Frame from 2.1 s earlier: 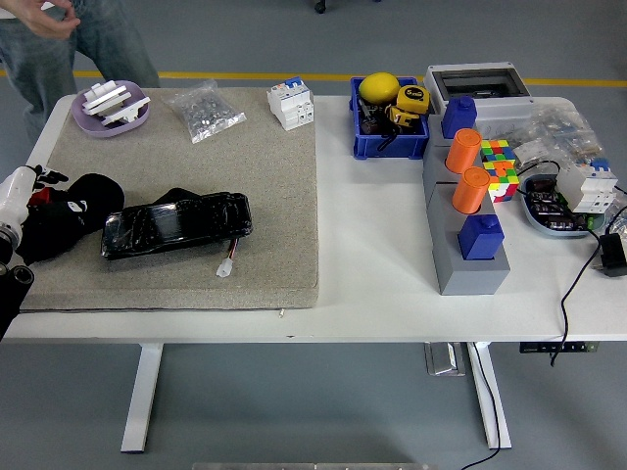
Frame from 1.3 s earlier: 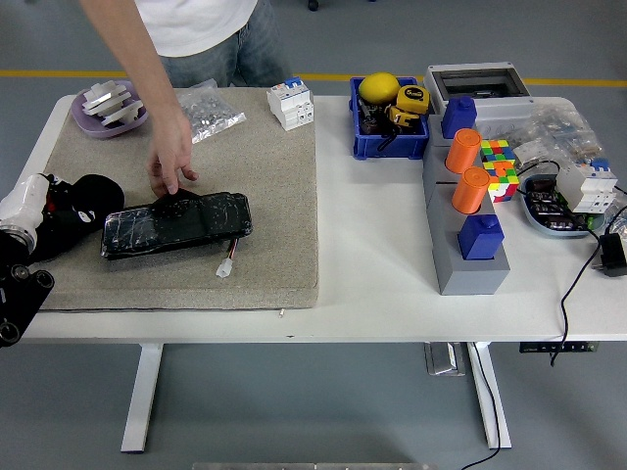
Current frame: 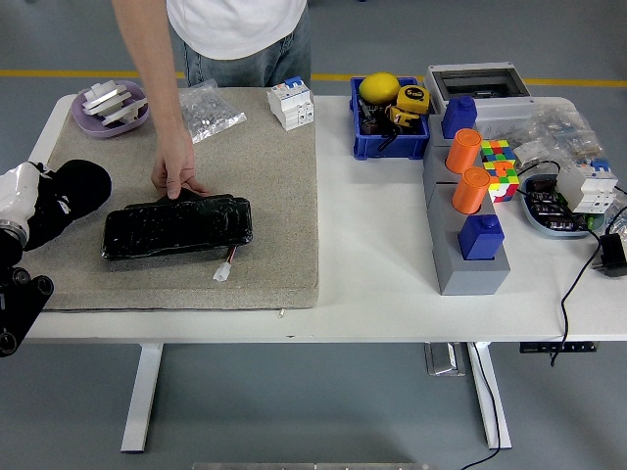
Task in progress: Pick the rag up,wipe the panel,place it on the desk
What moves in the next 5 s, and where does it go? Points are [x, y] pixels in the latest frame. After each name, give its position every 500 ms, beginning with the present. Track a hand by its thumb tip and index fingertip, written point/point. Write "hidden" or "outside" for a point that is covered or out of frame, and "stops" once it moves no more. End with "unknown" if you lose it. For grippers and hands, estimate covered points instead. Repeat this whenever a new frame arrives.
black and red rag: [58, 200] [86, 200] [110, 204] [157, 211] [197, 212] [212, 214] [164, 209] [122, 206] [133, 208] [178, 209] [204, 211]
white and black robot hand: [72, 211]/[58, 179] [100, 211]/[85, 178] [122, 217]/[109, 184] [165, 226]/[155, 193] [206, 228]/[199, 193] [221, 233]/[217, 195] [172, 225]/[164, 190] [131, 222]/[120, 188] [141, 224]/[131, 190] [184, 225]/[180, 189] [210, 228]/[209, 191]

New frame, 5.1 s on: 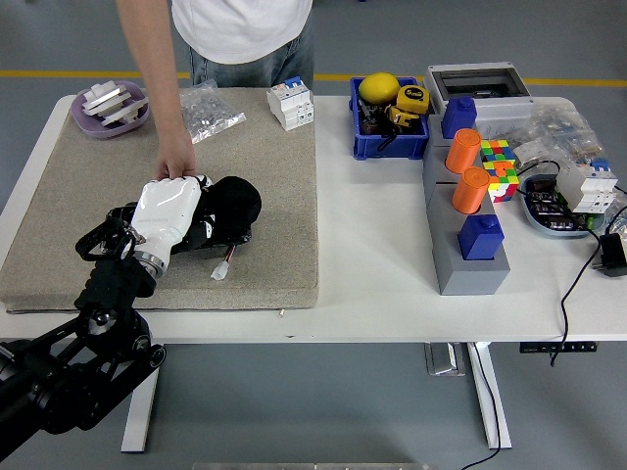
black and red rag: [209, 211] [170, 209] [123, 206] [139, 207] [192, 207] [222, 209] [176, 208] [118, 204] [75, 199] [58, 189] [53, 203]
white and black robot hand: [216, 228]/[215, 191] [177, 224]/[171, 190] [131, 222]/[120, 188] [147, 222]/[137, 188] [199, 222]/[194, 187] [231, 225]/[228, 189] [184, 223]/[177, 189] [129, 219]/[116, 186] [91, 212]/[73, 181] [75, 201]/[57, 169] [72, 210]/[55, 178]
human hand on the left: [176, 196]/[210, 193] [175, 196]/[210, 193] [175, 196]/[210, 192] [175, 196]/[210, 192] [175, 196]/[209, 192] [175, 196]/[209, 192] [175, 196]/[209, 192] [176, 196]/[209, 192] [179, 176]/[209, 176] [152, 69]/[161, 75] outside

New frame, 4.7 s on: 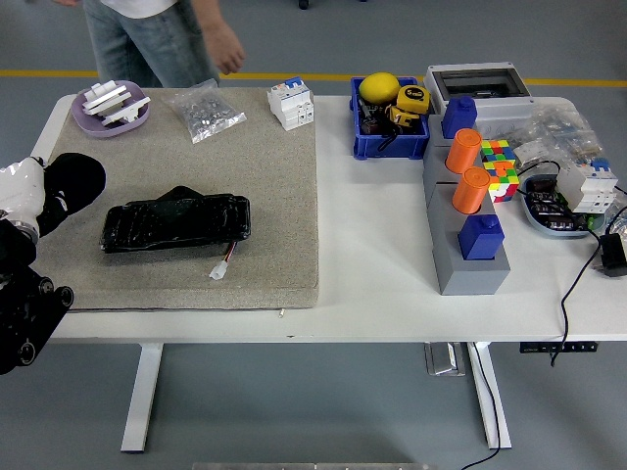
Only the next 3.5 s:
black and red rag: [53, 191] [53, 211] stops
white and black robot hand: [70, 203]/[53, 171] [74, 215]/[57, 182] [87, 206]/[53, 167] [110, 178]/[67, 136] [153, 169]/[112, 126] [167, 163]/[143, 138] [144, 142]/[130, 123] [123, 138]/[113, 119]

